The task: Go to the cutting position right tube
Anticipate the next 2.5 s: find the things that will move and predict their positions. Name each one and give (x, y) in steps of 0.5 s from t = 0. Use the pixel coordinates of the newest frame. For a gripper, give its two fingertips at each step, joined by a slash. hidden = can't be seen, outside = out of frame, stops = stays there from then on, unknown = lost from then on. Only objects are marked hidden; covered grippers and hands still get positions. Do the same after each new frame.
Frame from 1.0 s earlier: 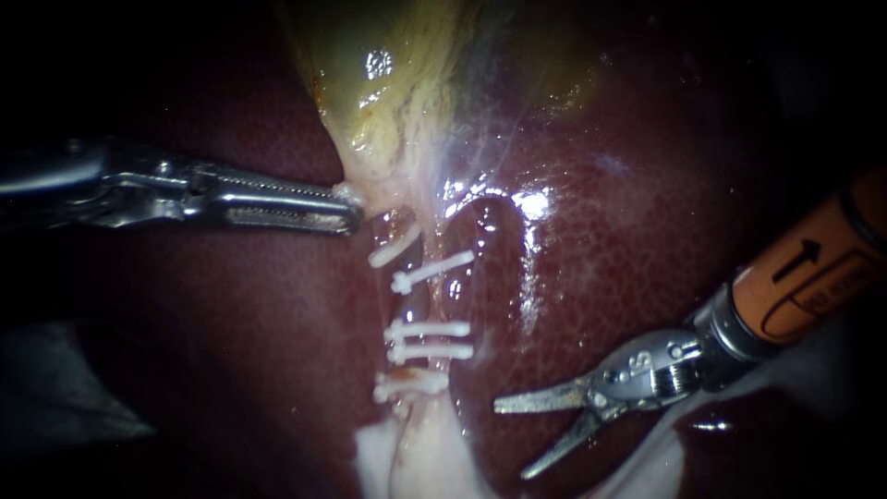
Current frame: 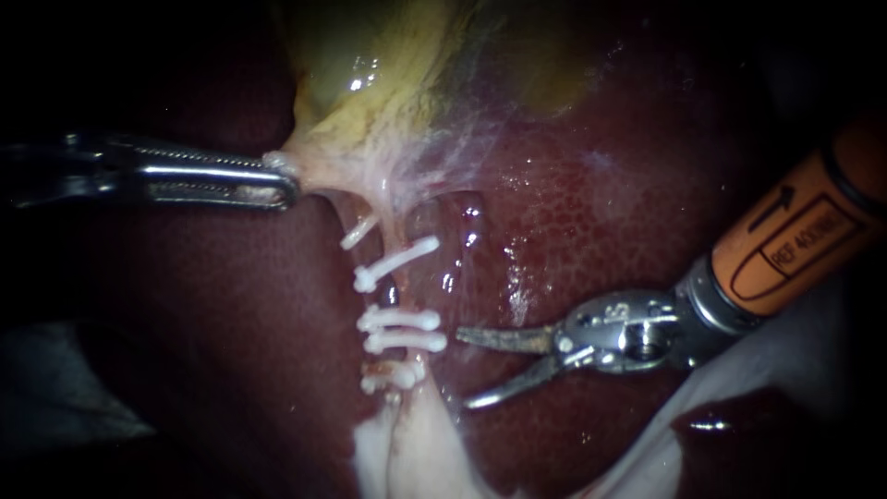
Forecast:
tissue tube with white clips: (406, 298) (407, 301) (406, 301) (396, 306) (395, 306) (384, 312)
left gripper: (297, 180)/(291, 198) (301, 189)/(295, 207) (302, 190)/(297, 208) (302, 193)/(297, 211) stops
right gripper: (457, 334)/(467, 405) (421, 281)/(427, 345) (383, 295)/(389, 352) (348, 302)/(371, 360) (312, 287)/(335, 344) (288, 294)/(305, 351)

